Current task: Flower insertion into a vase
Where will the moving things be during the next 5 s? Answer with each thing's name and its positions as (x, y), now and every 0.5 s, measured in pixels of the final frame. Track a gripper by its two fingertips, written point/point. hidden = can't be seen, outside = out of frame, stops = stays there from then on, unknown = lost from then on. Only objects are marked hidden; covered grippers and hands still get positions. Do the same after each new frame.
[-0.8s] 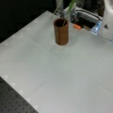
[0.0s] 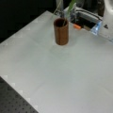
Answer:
green-stemmed flower: (59, 5) (60, 6) (62, 6) (63, 6) (63, 6) (63, 7) (63, 7) (63, 7) (63, 7) (63, 8) (63, 9)
gripper: outside outside outside outside outside outside outside (64, 4)/(65, 4) (63, 8)/(64, 8) (63, 10)/(63, 10) (62, 11)/(63, 12)

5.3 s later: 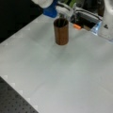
green-stemmed flower: (63, 9) (63, 10) (62, 9) (61, 9) (60, 9) stops
gripper: (62, 12)/(62, 12) (61, 12)/(62, 13) (58, 11)/(65, 14) (56, 11)/(67, 15) (55, 7)/(67, 13) (50, 6)/(62, 13) (54, 4)/(66, 10) (55, 4)/(67, 10) (56, 6)/(69, 12) (58, 7)/(70, 13) (61, 8)/(74, 14)

